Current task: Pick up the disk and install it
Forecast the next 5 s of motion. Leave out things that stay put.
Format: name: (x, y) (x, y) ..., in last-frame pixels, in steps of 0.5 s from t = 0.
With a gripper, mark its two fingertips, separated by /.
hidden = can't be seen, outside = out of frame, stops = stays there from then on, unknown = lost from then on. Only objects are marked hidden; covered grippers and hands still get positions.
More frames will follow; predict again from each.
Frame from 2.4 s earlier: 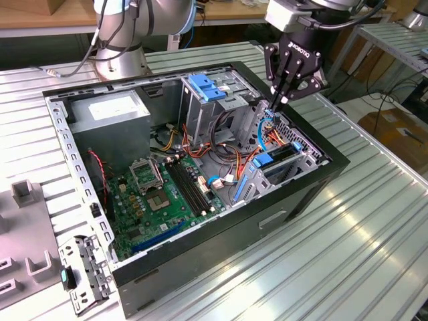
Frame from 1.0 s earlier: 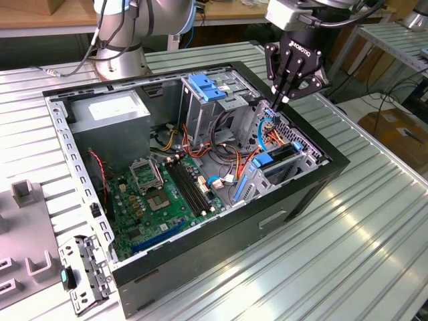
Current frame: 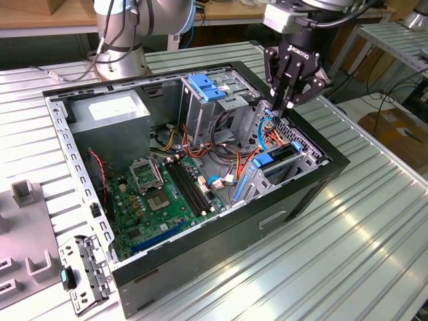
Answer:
gripper: (276, 109)/(284, 115) (277, 111)/(285, 117) (271, 114)/(279, 120) (271, 117)/(279, 123) (275, 121)/(278, 123) (275, 121)/(278, 123) (275, 122)/(278, 123) (276, 123)/(278, 125) stops

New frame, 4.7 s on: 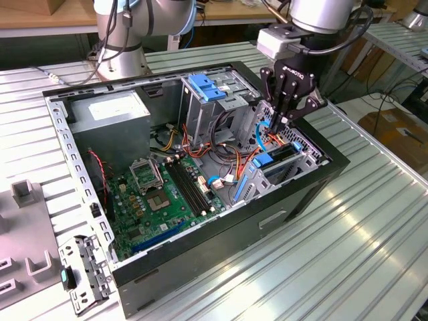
gripper: (276, 126)/(279, 128) (276, 127)/(279, 129) (277, 129)/(279, 131) (279, 134)/(281, 136) (282, 138)/(284, 141) (283, 140)/(285, 142) (283, 141)/(285, 143) stops

